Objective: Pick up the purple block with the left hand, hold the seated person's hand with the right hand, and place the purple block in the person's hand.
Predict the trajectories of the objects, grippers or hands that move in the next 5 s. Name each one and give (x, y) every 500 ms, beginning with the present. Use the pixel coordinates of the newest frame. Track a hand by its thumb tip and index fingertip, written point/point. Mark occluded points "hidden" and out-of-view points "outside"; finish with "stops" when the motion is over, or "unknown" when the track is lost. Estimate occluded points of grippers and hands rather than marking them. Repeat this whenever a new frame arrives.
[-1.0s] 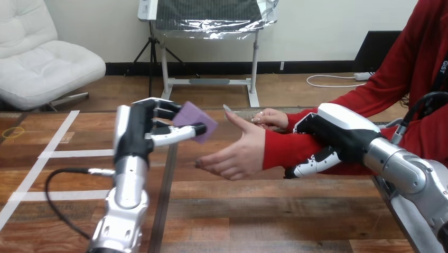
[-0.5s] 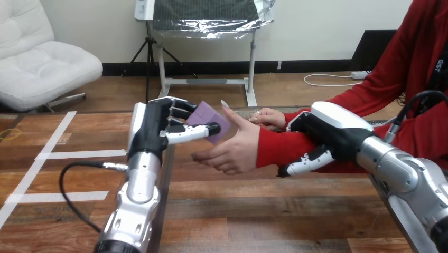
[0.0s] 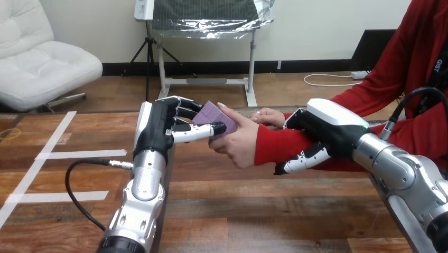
purple block: (214, 122) (213, 125) (212, 128) (213, 129) (215, 128) (215, 130) (215, 135) (214, 141) (218, 148) (221, 152) (223, 152)
left robot hand: (225, 127)/(209, 110) (225, 130)/(208, 114) (224, 133)/(207, 117) (224, 134)/(207, 117) (226, 130)/(209, 113) (223, 121)/(208, 104) (210, 114)/(199, 102) (197, 106)/(190, 101) (186, 108)/(181, 105) (182, 116)/(177, 111) (181, 124)/(178, 117)
right robot hand: (274, 170)/(283, 133) (272, 171)/(282, 134) (270, 171)/(280, 134) (269, 172)/(279, 133) (270, 173)/(279, 134) (270, 175)/(279, 135) (271, 179)/(276, 137) (271, 183)/(273, 140) (274, 187)/(273, 142) (276, 182)/(276, 142) (277, 173)/(281, 139)
person's left hand: (218, 104)/(209, 145) (217, 107)/(209, 147) (215, 109)/(208, 150) (215, 110)/(208, 151) (217, 108)/(210, 149) (215, 110)/(210, 151) (215, 115)/(212, 157) (214, 120)/(213, 163) (216, 128)/(218, 170) (220, 132)/(221, 174) (223, 132)/(222, 173)

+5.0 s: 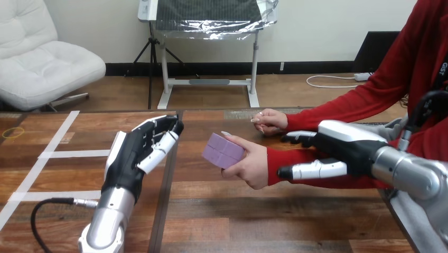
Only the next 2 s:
purple block: (223, 152) (235, 159) (251, 164) (259, 163) (260, 162)
left robot hand: (181, 124)/(178, 117) (186, 139)/(183, 129) (188, 149)/(187, 139) (187, 137)/(189, 128) (186, 123)/(193, 114)
right robot hand: (277, 173)/(281, 139) (284, 148)/(291, 117) (284, 131)/(288, 96) (284, 126)/(276, 85) (301, 128)/(275, 88)
person's left hand: (223, 132)/(222, 173) (235, 140)/(232, 181) (254, 146)/(247, 186) (264, 145)/(252, 185) (265, 145)/(251, 184)

